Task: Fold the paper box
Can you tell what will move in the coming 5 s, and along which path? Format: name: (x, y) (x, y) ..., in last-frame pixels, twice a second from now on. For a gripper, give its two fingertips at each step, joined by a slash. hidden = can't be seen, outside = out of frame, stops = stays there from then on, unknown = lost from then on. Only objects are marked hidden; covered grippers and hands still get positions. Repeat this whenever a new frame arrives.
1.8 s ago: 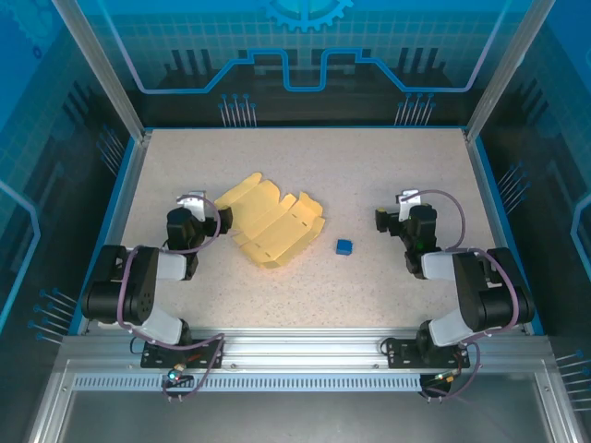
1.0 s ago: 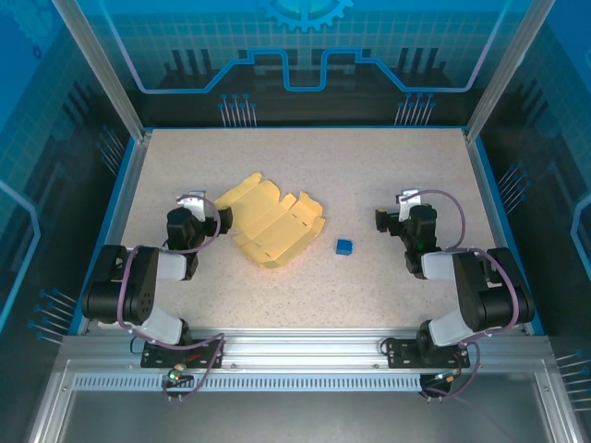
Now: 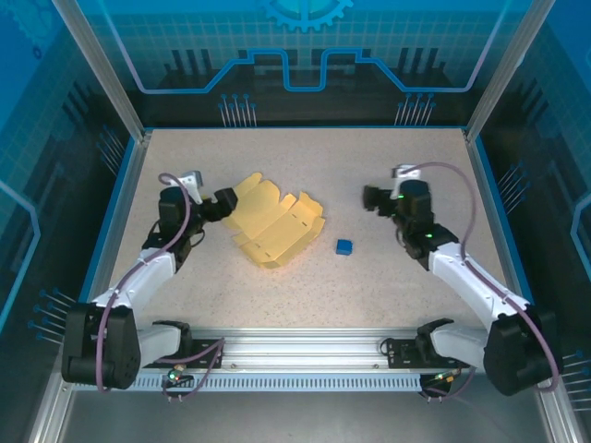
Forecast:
yellow paper box: (272, 221) (270, 220) (269, 219) (266, 219) (267, 212) (290, 184) (290, 206) (293, 218) (295, 217) stops
robot's left gripper: (208, 198)/(232, 191) (235, 214)/(259, 210) (232, 211)/(256, 207) (232, 211)/(256, 207) (229, 207)/(254, 203) (242, 162)/(266, 178) (258, 153)/(275, 185) (273, 181)/(277, 192) (278, 193)/(279, 193) (275, 192)/(275, 193) (274, 188)/(274, 189)
robot's right gripper: (371, 187)/(402, 188) (299, 240)/(323, 239) (295, 242)/(308, 245) (297, 234)/(303, 237) (305, 217)/(306, 217) (323, 170)/(324, 170) (323, 184)/(323, 184) (326, 193)/(326, 192) (328, 193)/(329, 185) (330, 190)/(334, 175) (330, 183)/(330, 182)

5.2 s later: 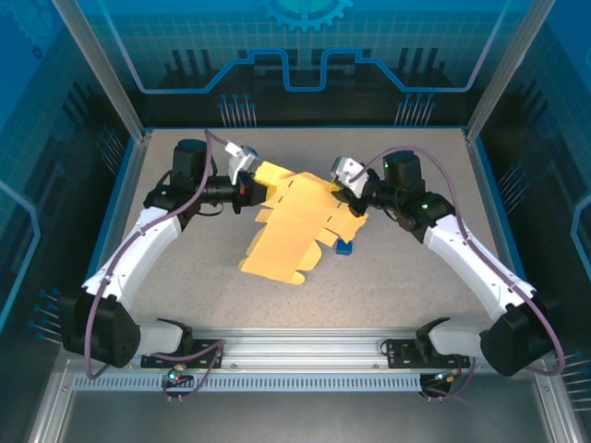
yellow paper box: (298, 220) (295, 224) (295, 228) (293, 232) (295, 231) (295, 231) (299, 235) (303, 238) (304, 241) (300, 243) (296, 244)
robot's left gripper: (274, 188)/(275, 188) (274, 186)/(274, 186) (272, 189)/(273, 189) (272, 191)/(275, 192) (265, 187)/(272, 190) (234, 197)/(248, 199) (266, 234)/(279, 237) (305, 234)/(309, 236) (305, 242)/(307, 242) (302, 242)/(303, 242) (300, 241)/(301, 241)
robot's right gripper: (330, 186)/(330, 185) (325, 186)/(325, 186) (324, 191)/(324, 190) (325, 201)/(325, 201) (328, 202)/(328, 202) (328, 202)/(328, 202) (331, 209)/(331, 209) (333, 211)/(334, 211) (333, 213)/(334, 213) (325, 215)/(325, 215) (314, 218)/(314, 218)

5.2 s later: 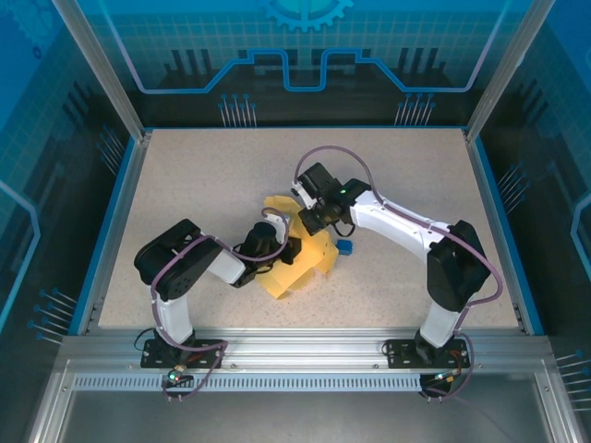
yellow paper box: (294, 245) (294, 242) (297, 241) (300, 240) (298, 241) (298, 237) (298, 232) (296, 234) (294, 237) stops
robot's left gripper: (299, 241)/(300, 241) (294, 239)/(299, 241) (296, 244)/(298, 245) (299, 241)/(301, 241) (294, 242)/(299, 244) (267, 216)/(279, 218) (267, 208)/(280, 213) (270, 207)/(284, 213) (277, 184)/(290, 191) (291, 189)/(296, 194) (294, 193)/(301, 199)
robot's right gripper: (310, 220)/(311, 219) (316, 216)/(316, 215) (321, 213)/(322, 213) (312, 216)/(313, 216) (313, 213)/(313, 213) (319, 207)/(319, 207) (325, 200)/(325, 200) (324, 202)/(324, 202) (321, 204)/(321, 204) stops

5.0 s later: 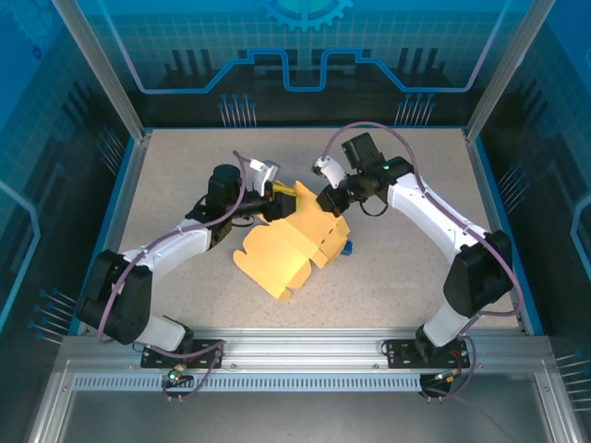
robot's left gripper: (294, 193)/(301, 199) (269, 210)/(281, 218) (258, 214)/(273, 220) (266, 212)/(278, 217) (276, 221)/(284, 226) (278, 222)/(288, 228) (263, 212)/(275, 219) (223, 212)/(237, 209) (231, 216)/(243, 211) (241, 219)/(253, 216) (234, 212)/(246, 208)
robot's right gripper: (318, 204)/(318, 204) (320, 204)/(320, 203) (320, 204)/(320, 203) (319, 204)/(319, 204) (320, 203)/(320, 203) (322, 204)/(322, 203) (320, 207)/(320, 207) (310, 210)/(310, 210) (306, 212)/(306, 212) (304, 209)/(304, 208) (296, 205)/(296, 205)

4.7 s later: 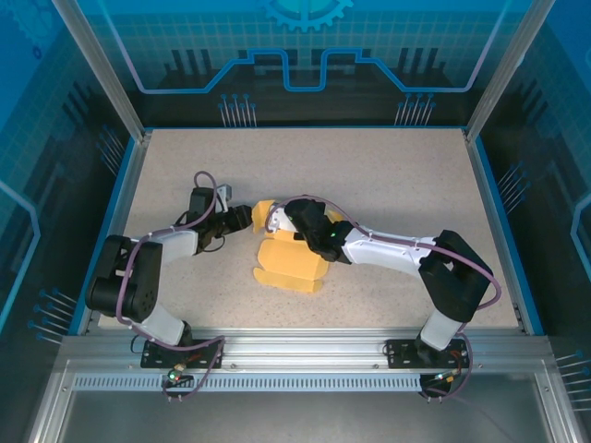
robot's left gripper: (240, 218)/(251, 214) (235, 213)/(247, 209) (248, 216)/(259, 214) (254, 222)/(266, 221) (259, 222)/(271, 224) (263, 222)/(275, 224) (263, 220)/(278, 223) (264, 217)/(278, 221) (264, 215)/(279, 220) (267, 215)/(282, 220) (269, 214)/(281, 218)

